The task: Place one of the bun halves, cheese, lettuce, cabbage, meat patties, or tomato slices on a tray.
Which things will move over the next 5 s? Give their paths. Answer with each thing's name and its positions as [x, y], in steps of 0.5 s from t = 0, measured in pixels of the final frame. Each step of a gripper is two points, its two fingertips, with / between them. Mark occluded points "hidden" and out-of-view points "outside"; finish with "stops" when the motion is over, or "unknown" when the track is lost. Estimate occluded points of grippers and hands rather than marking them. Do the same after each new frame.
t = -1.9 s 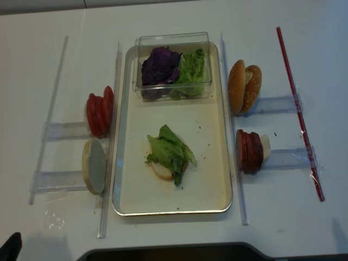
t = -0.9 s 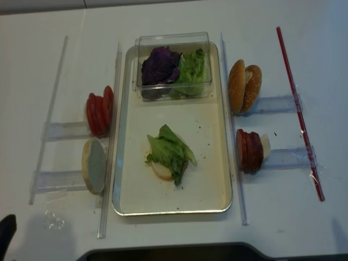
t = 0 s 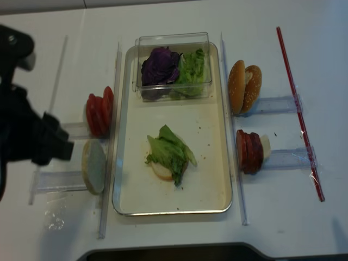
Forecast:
red tomato slice: [108, 107] [108, 107] [108, 107] [108, 107] [108, 107] [108, 107] [107, 107] [106, 106] [103, 98] [99, 90] [98, 98]
black gripper: [41, 163]/[63, 158] [76, 104]/[93, 101] [95, 91]/[114, 96] [97, 96]/[117, 100] [99, 102]/[120, 104] [101, 105]/[118, 107] [104, 105]/[111, 106] [104, 103]/[109, 104] [100, 95]/[105, 96] [97, 87]/[102, 88] [96, 95]/[100, 95]

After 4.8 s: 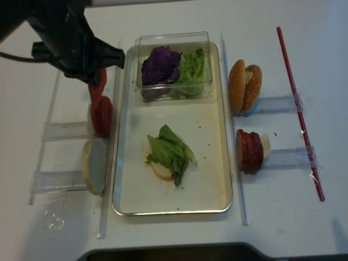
red tomato slice: [97, 86] [100, 117] [133, 126] [148, 122] [166, 134] [169, 143] [167, 147] [165, 150] [164, 154] stops
black gripper: [95, 83]/[99, 83] [96, 114]/[101, 114] [130, 125]/[134, 122] [145, 121]/[148, 118] [162, 133]/[165, 128] [165, 143]/[168, 138] [163, 146]/[166, 142] [161, 149]/[166, 144] [159, 155]/[172, 141] [160, 153]/[173, 136] [158, 153]/[171, 140]

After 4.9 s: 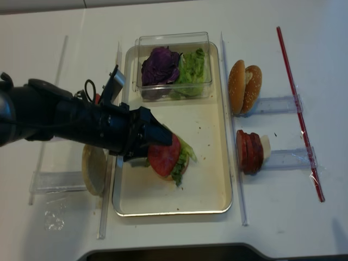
black gripper: [159, 154]/[172, 140] [150, 147]/[166, 139] [142, 132]/[160, 127] [121, 116]/[140, 116] [90, 112]/[109, 116] [62, 115]/[82, 120] [49, 126]/[68, 127] [38, 157]/[56, 152] [29, 197]/[50, 192] [20, 213]/[45, 213] [10, 228]/[37, 226]

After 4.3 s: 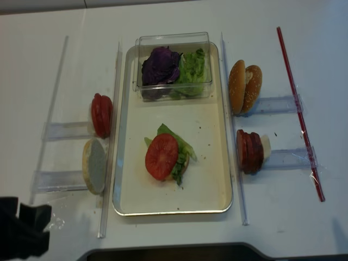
black gripper: [24, 207]/[48, 208] [14, 221]/[41, 220] [4, 236]/[33, 233] [0, 240]/[29, 237] stops

